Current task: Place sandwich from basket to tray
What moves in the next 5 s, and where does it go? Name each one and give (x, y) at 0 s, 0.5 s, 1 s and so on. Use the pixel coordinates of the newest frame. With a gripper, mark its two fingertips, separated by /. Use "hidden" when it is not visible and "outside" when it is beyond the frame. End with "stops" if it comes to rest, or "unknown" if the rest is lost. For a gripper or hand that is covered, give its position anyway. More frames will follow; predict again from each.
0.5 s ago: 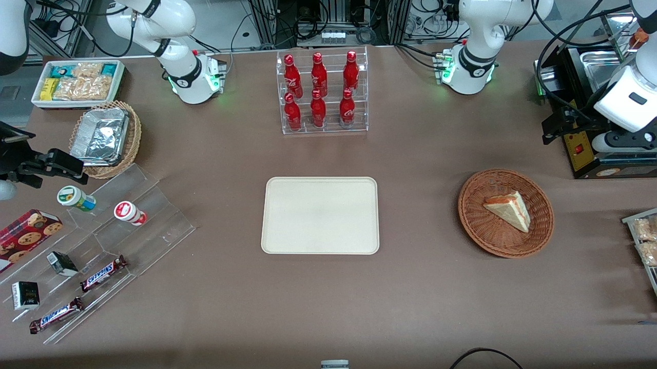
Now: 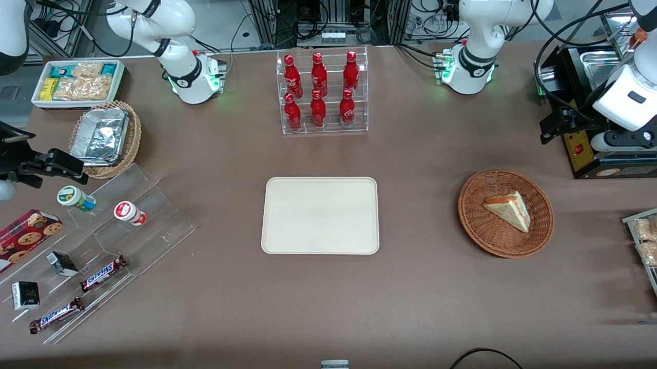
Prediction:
triangular sandwich: (510, 210) (510, 210) (510, 210) (510, 210) (510, 210) (510, 210) (510, 210) (508, 208) (492, 213) (439, 214) (388, 215)
gripper: (543, 141)/(587, 140) (552, 145)/(594, 141) (552, 166)/(587, 154) (544, 189)/(567, 168) (519, 204)/(533, 181) (508, 212)/(520, 189) (502, 214)/(514, 193) (505, 207)/(512, 195) (486, 211)/(495, 201) (432, 206)/(443, 200) (374, 205)/(385, 202)

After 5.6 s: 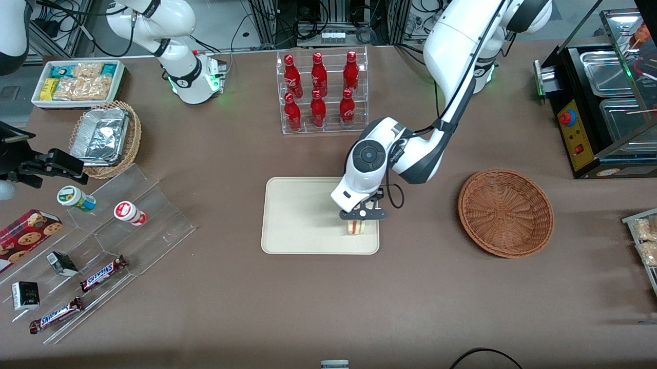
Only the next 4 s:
gripper: (353, 203)/(363, 203) (352, 201)/(362, 201) (350, 203)/(362, 203) (344, 206)/(369, 204) (388, 209)/(419, 201) (460, 193)/(494, 183) (501, 164)/(538, 157) (534, 147)/(576, 144) (529, 136)/(572, 133)

